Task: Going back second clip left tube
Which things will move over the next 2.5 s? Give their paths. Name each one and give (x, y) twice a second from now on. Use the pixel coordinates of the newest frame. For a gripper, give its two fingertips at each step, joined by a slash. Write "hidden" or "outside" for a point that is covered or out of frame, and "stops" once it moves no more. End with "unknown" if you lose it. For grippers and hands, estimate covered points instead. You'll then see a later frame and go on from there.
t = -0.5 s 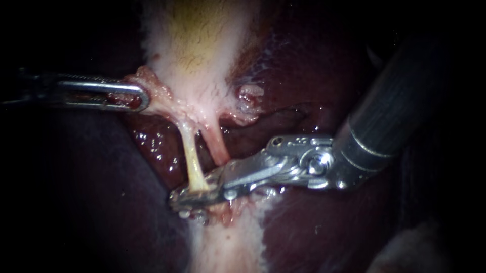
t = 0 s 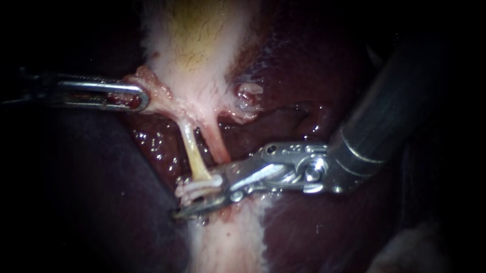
white surgical clip: (199, 185) (200, 174) (200, 174) (200, 175) (205, 177) (211, 177)
gallbladder with two tubes: (199, 74) (199, 74) (199, 74) (200, 75) (204, 76) (210, 78)
left gripper: (149, 99)/(144, 94) (149, 99)/(144, 94) (148, 100)/(144, 95) (148, 101)/(144, 95) (157, 103)/(152, 98) (172, 106)/(168, 100)
right gripper: (178, 192)/(173, 216) (191, 152)/(181, 193) (222, 144)/(220, 189) (283, 125)/(284, 173) (290, 123)/(291, 172) (290, 125)/(292, 174)

